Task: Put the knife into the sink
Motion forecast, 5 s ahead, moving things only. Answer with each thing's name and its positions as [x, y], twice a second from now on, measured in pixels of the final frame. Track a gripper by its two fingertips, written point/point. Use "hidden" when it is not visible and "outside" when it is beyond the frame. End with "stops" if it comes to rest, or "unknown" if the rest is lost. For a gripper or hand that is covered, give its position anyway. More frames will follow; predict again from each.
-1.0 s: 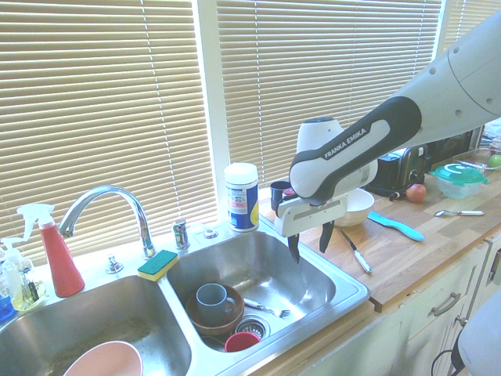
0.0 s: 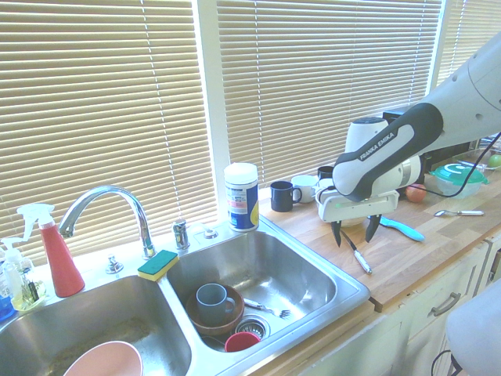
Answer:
white-handled knife: [356, 251] [356, 251] [356, 251] [356, 251] [354, 251] [341, 246] [327, 241] [310, 238] [277, 244] [263, 261] [253, 279]
robot gripper: [339, 246]/[367, 242] [351, 262]/[381, 259] [353, 263]/[382, 261] [355, 266]/[378, 263] [358, 265]/[370, 263] [344, 259]/[354, 257] [331, 252]/[339, 251] [314, 249]/[320, 247] [281, 255]/[288, 253] [266, 272]/[273, 269] [255, 290]/[262, 287]

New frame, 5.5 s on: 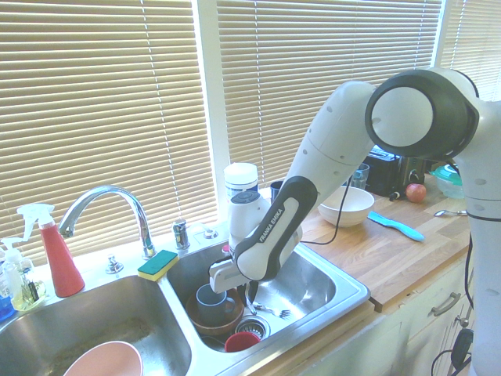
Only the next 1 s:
white-handled knife: [243, 296] [244, 304] [244, 309]
robot gripper: [244, 306]/[251, 303] [243, 313]/[250, 310] [242, 316]/[250, 313]

